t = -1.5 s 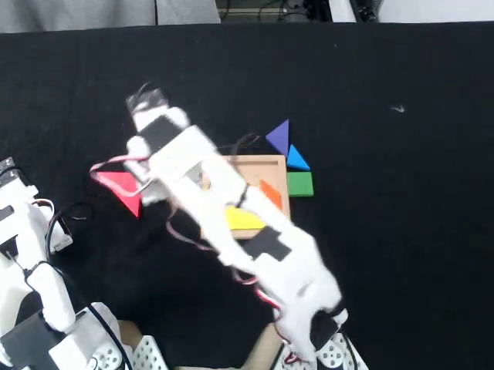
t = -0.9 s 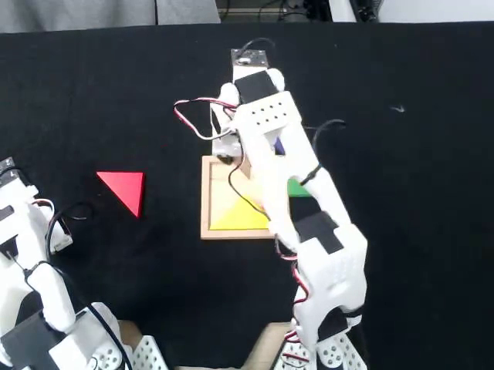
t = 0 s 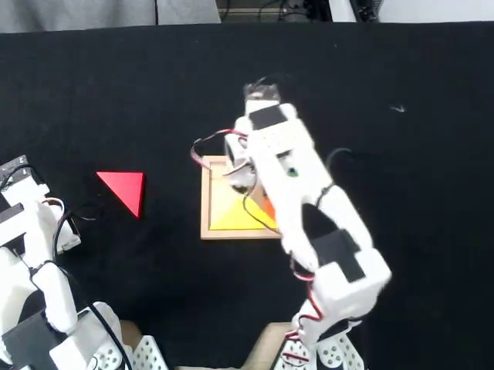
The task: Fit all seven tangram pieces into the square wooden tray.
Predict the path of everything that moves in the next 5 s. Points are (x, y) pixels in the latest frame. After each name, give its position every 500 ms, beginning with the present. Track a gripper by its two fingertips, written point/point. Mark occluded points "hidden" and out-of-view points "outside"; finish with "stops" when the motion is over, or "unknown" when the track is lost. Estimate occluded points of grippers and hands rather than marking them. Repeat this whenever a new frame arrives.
square wooden tray: (245, 197) (245, 197) (245, 197) (245, 197) (245, 197) (245, 197) (245, 197) (245, 197) (245, 197) (235, 200) (222, 204)
large yellow triangle: (245, 217) (245, 217) (245, 217) (245, 217) (245, 217) (245, 217) (245, 217) (245, 217) (245, 217) (235, 220) (224, 224)
orange parallelogram: (271, 203) hidden hidden hidden hidden hidden hidden (272, 203) (272, 203) (260, 204) (249, 206)
small brown triangle: (260, 197) (259, 195) (258, 193) (257, 192) (256, 193) (256, 193) (256, 193) (255, 193) (255, 193) (244, 196) (232, 199)
right gripper: (251, 193)/(268, 191) (250, 193)/(267, 190) (249, 193)/(266, 190) (249, 193)/(266, 189) (250, 195)/(267, 191) (262, 189)/(281, 186) (276, 181)/(298, 179) (290, 173)/(315, 173) (287, 181)/(314, 180) (272, 183)/(301, 180) (281, 175)/(310, 171)

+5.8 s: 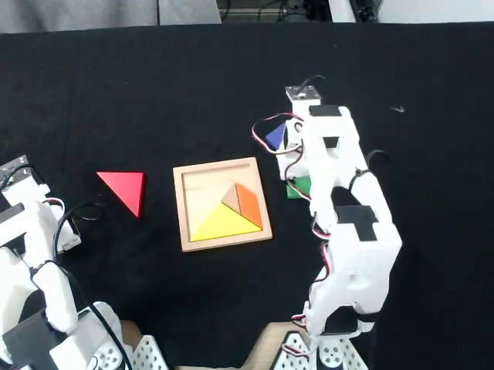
green square: (299, 187) (300, 187) hidden hidden hidden hidden hidden (218, 180) stops
right gripper: (288, 183)/(316, 179) (288, 186)/(313, 181) (263, 187)/(286, 179) (237, 188)/(260, 176) (217, 189)/(238, 174) (215, 189)/(237, 174) (214, 190)/(236, 174) (216, 187)/(240, 171) (237, 172)/(262, 157) (258, 156)/(284, 144) (270, 146)/(294, 136)

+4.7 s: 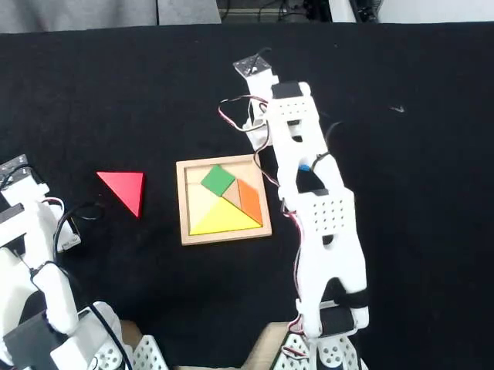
purple triangle: hidden (283, 139) (285, 139) (273, 164) (253, 185) (236, 177) stops
right gripper: (266, 150)/(293, 139) (272, 143)/(296, 134) (274, 137)/(296, 131) (260, 157)/(281, 154) (242, 182)/(263, 179) (227, 171)/(248, 177) (226, 174)/(246, 182) (222, 177)/(244, 186) (251, 164)/(277, 165) (260, 172)/(286, 167) (248, 180)/(272, 172)

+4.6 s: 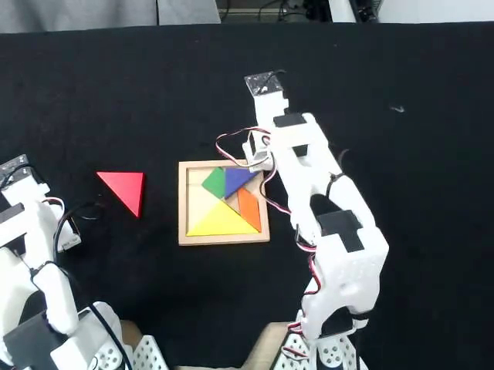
left gripper: (52, 239)/(62, 237) (52, 239)/(62, 237) (52, 239)/(62, 237) (52, 239)/(62, 237) (52, 239)/(62, 237) (52, 239)/(62, 237) (66, 227)/(80, 221) (89, 208)/(110, 195) (106, 196)/(132, 175) (113, 194)/(141, 167) (117, 196)/(146, 168)
right gripper: (261, 175)/(286, 169) (245, 182)/(268, 172) (228, 188)/(250, 176) (223, 190)/(244, 177) (235, 186)/(256, 174) (278, 176)/(304, 170) (304, 172)/(331, 170) (303, 176)/(329, 175) stops

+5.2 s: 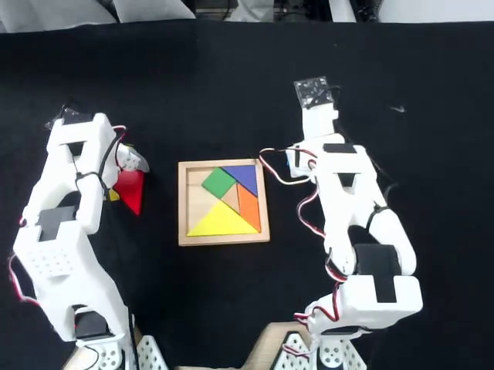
large red triangle: (127, 187) (139, 183) (151, 180) (160, 177) (160, 176) (159, 175) (158, 174) (157, 175) (156, 174) (157, 175) (159, 177)
left gripper: (118, 198)/(147, 170) (129, 191)/(157, 172) (140, 184)/(167, 174) (149, 178)/(175, 175) (148, 179)/(177, 170) (148, 180)/(179, 164) (147, 183)/(180, 162) (140, 182)/(177, 160) (138, 178)/(175, 154) (140, 180)/(173, 154) (141, 184)/(173, 161)

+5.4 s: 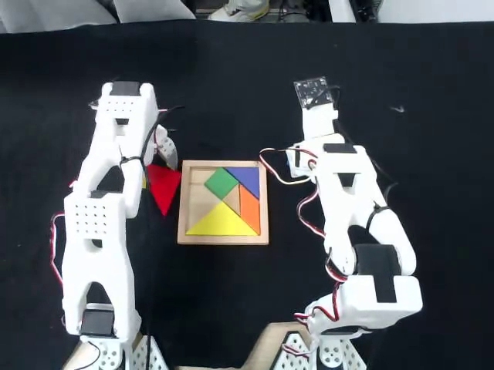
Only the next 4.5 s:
left gripper: (144, 187)/(174, 169) (161, 190)/(197, 169) (159, 190)/(197, 169) (153, 190)/(191, 168) (144, 188)/(184, 167) (147, 190)/(184, 168) (150, 191)/(189, 170) (154, 188)/(197, 166) stops

